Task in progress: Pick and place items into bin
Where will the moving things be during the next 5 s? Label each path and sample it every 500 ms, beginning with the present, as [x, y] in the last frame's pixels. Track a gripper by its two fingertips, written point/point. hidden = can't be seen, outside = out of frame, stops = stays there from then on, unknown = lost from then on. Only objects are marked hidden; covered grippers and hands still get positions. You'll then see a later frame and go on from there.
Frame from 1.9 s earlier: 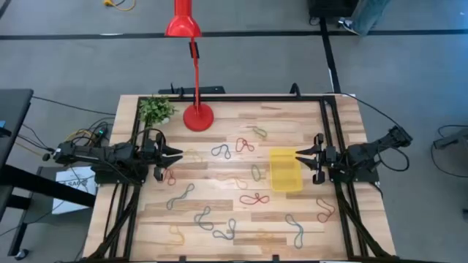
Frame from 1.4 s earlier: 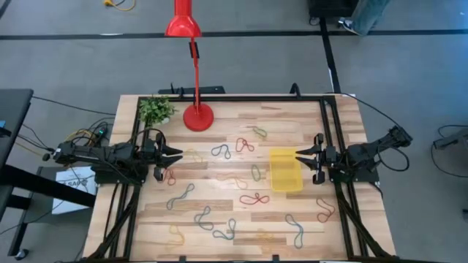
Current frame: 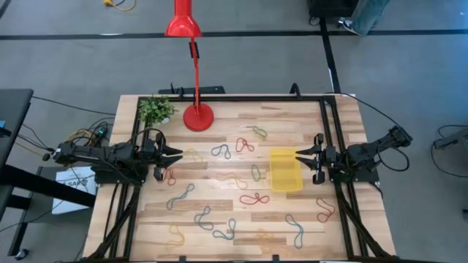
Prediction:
robot's left gripper: [183, 153]/[183, 157] [183, 153]/[183, 157] [182, 150]/[183, 154] [181, 148]/[182, 152] [178, 142]/[179, 147] [179, 143]/[180, 148] [181, 145]/[182, 150] [180, 142]/[181, 146] [181, 144]/[182, 148] [177, 135]/[179, 138] [178, 122]/[181, 127]
robot's right gripper: [295, 157]/[295, 153] [295, 157]/[295, 153] [295, 157]/[295, 153] [295, 157]/[295, 153] [295, 157]/[295, 153] [295, 157]/[295, 153] [295, 157]/[295, 153] [296, 155]/[297, 150] [298, 153]/[298, 149] [298, 153]/[298, 149] [302, 143]/[303, 139]

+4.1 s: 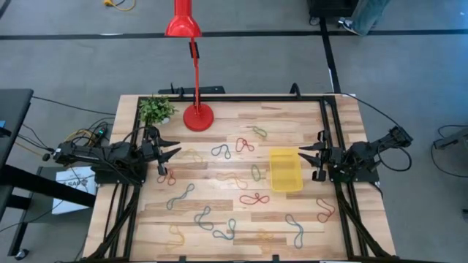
yellow rubber band: [192, 156] [192, 156] [192, 156] [192, 156] [192, 156] [192, 156] [194, 156] [197, 155] [202, 153] [213, 154] [215, 154]
robot's left gripper: [181, 144]/[182, 148] [177, 134]/[179, 138] [182, 120]/[185, 125] [194, 127]/[196, 131] [192, 150]/[193, 153] [189, 150]/[191, 154] [191, 153]/[191, 155] [199, 149]/[199, 149] [206, 148]/[206, 148] [212, 150]/[212, 150] [214, 151]/[214, 151]
robot's right gripper: [298, 153]/[298, 149] [298, 154]/[298, 150] [301, 143]/[302, 139] [299, 138]/[300, 134] [290, 135]/[291, 131] [274, 133]/[276, 129] [260, 132]/[262, 128] [248, 134]/[250, 130] [232, 139]/[233, 135] [216, 152]/[216, 148] [214, 152]/[214, 146]

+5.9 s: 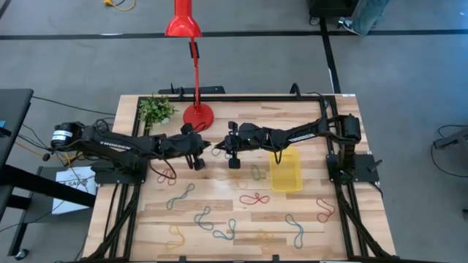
yellow rubber band: [214, 151] [231, 149] hidden hidden [275, 162] stops
robot's right gripper: [215, 147]/[215, 147] [226, 136]/[226, 136] [260, 136]/[260, 136] [283, 153]/[283, 153] [279, 156]/[282, 155] [261, 157]/[263, 154] [270, 145]/[273, 143] [278, 146]/[281, 144] [285, 149]/[288, 147] [284, 150]/[287, 148] [282, 153]/[285, 151]

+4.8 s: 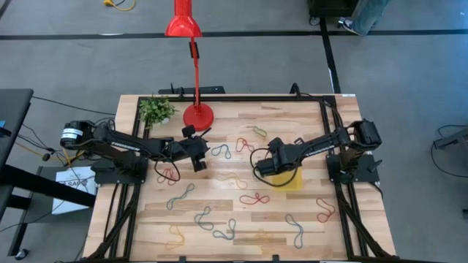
yellow rubber band: [273, 160] [273, 160] [273, 160] [276, 160] [278, 159] [280, 159] [283, 158] stops
robot's right gripper: [283, 152]/[286, 150] [281, 150]/[284, 149] [282, 151]/[285, 150] [283, 150]/[283, 149] [280, 153]/[280, 153] [287, 155]/[288, 155] [290, 154]/[291, 154] [279, 156]/[282, 154] [242, 169]/[244, 166] [235, 179]/[236, 176] [233, 179]/[234, 176]

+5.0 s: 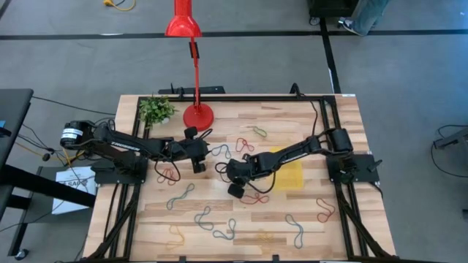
yellow rubber band: [235, 181] [235, 181] [235, 181] hidden hidden hidden hidden hidden hidden [283, 164] [283, 164]
robot's right gripper: [233, 179]/[234, 176] [236, 178]/[237, 175] [233, 175]/[233, 175] [251, 165]/[251, 165] [266, 144]/[266, 144] [284, 142]/[284, 142] [295, 151]/[295, 151] [292, 153]/[295, 150] [269, 200]/[270, 196] [266, 222]/[267, 217] [264, 238]/[265, 234]

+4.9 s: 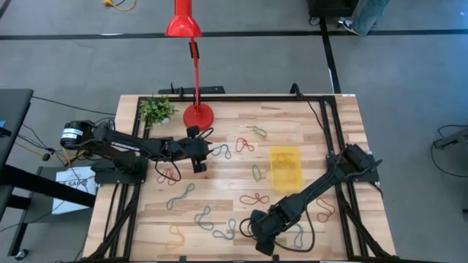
robot's right gripper: [264, 239]/[265, 235] [262, 237]/[264, 233] [262, 235]/[264, 231] [263, 234]/[265, 230] [259, 231]/[259, 230] [272, 206]/[272, 206] [270, 169]/[270, 169] [270, 156]/[270, 156] [294, 147]/[294, 147] [289, 154]/[289, 154] [288, 150]/[290, 148]

